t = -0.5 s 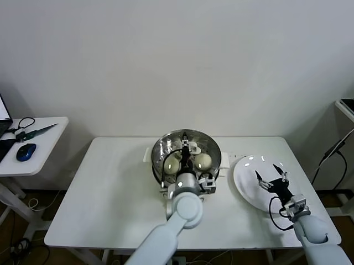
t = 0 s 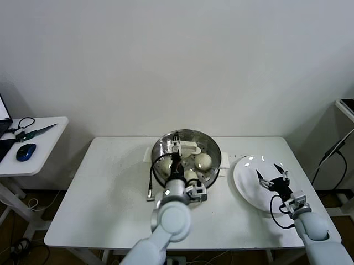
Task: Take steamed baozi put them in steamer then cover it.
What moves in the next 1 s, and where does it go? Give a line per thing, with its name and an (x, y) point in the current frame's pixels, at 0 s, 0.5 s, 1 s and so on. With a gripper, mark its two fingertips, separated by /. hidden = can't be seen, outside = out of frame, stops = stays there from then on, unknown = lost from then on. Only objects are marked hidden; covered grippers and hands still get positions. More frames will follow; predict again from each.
robot's left gripper: (175, 133)/(178, 150) (141, 139)/(151, 155) (103, 149)/(126, 160)

